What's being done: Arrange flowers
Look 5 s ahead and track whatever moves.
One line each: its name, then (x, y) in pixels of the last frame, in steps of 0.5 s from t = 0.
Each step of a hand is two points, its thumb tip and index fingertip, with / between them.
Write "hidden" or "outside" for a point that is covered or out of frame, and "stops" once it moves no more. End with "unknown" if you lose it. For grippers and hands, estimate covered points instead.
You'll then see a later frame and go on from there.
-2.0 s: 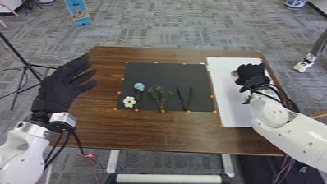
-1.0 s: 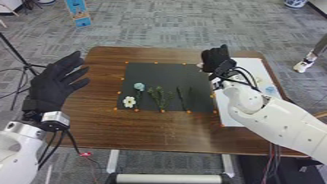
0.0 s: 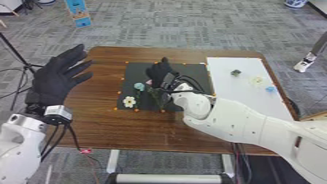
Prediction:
left hand: (91, 75)/(92, 62) (95, 71)/(95, 58) (99, 67)/(99, 54) (100, 66)/(99, 54) (100, 66)/(99, 54) (99, 67)/(99, 54) (96, 71)/(96, 59) (93, 77)/(92, 66) (89, 82)/(89, 71) (84, 85)/(83, 73) (81, 85)/(80, 73)
right hand: (154, 85)/(149, 76) (153, 86)/(148, 76) (152, 86)/(147, 77) (152, 88)/(146, 76) (154, 87)/(148, 76) (156, 86)/(150, 74) (172, 78)/(172, 60) (206, 71)/(215, 48) (256, 87)/(269, 68) (266, 92)/(275, 79) (271, 91)/(275, 82)

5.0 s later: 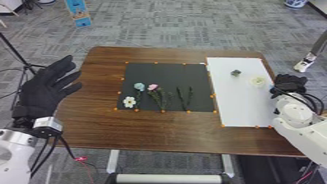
small blue flower head: (272, 89) hidden (245, 72) (199, 68) (174, 82) (165, 86) (161, 86) (162, 85) (163, 85) (165, 88) (165, 89)
left hand: (81, 85)/(80, 73) (81, 85)/(80, 73) (77, 86)/(76, 73) (75, 89)/(73, 76) (74, 90)/(72, 77) (76, 89)/(73, 76) stops
right hand: (271, 91)/(275, 82) (268, 91)/(272, 81) (244, 79)/(246, 67) (201, 74)/(199, 63) (176, 87)/(172, 76) (168, 90)/(163, 80) (164, 90)/(159, 80) (165, 89)/(159, 79) (166, 90)/(161, 79) (169, 90)/(163, 80) (169, 87)/(163, 74)

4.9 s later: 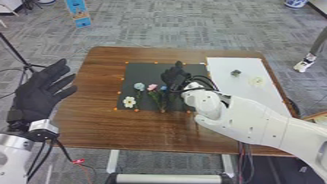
large cream flower head: (258, 81) (258, 81) hidden hidden (258, 81) (258, 81) (256, 82) (253, 83) (232, 63) (197, 63) (188, 76)
right hand: (169, 90)/(162, 78) (168, 75)/(165, 56) (213, 72)/(217, 52) (244, 73)/(251, 53) (251, 80)/(259, 62) (254, 84)/(260, 70) (253, 84)/(257, 73) (250, 82)/(253, 73) (230, 64)/(232, 53) (195, 62)/(196, 52) (188, 75)/(186, 65)

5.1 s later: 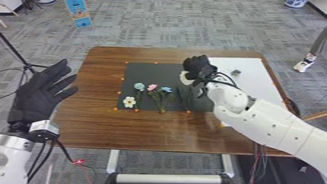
dark green flower head: (236, 73) (236, 73) (236, 73) (236, 73) (236, 73) hidden (236, 73) (235, 74) (228, 77) (210, 83) (201, 93)
right hand: (186, 76)/(185, 66) (181, 79)/(180, 70) (182, 81)/(180, 70) (181, 81)/(180, 71) (183, 76)/(185, 58) (220, 73)/(228, 51) (235, 85)/(243, 66) (232, 82)/(235, 69) (227, 79)/(228, 70) (210, 84)/(209, 74) (204, 92)/(201, 83)

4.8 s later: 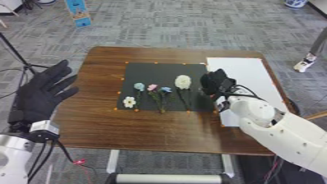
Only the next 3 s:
dark green flower head: (202, 91) (199, 95) (196, 98) stops
left hand: (78, 89)/(77, 76) (78, 89)/(77, 76) (78, 89)/(77, 76) (78, 88)/(77, 76) (89, 89)/(87, 76) (91, 98)/(86, 84) (101, 98)/(96, 85)
right hand: (205, 91)/(202, 82) (202, 95)/(199, 86) (199, 98)/(196, 89) (205, 94)/(205, 80) (247, 54)/(244, 34) (234, 100)/(237, 89) (226, 95)/(233, 84)

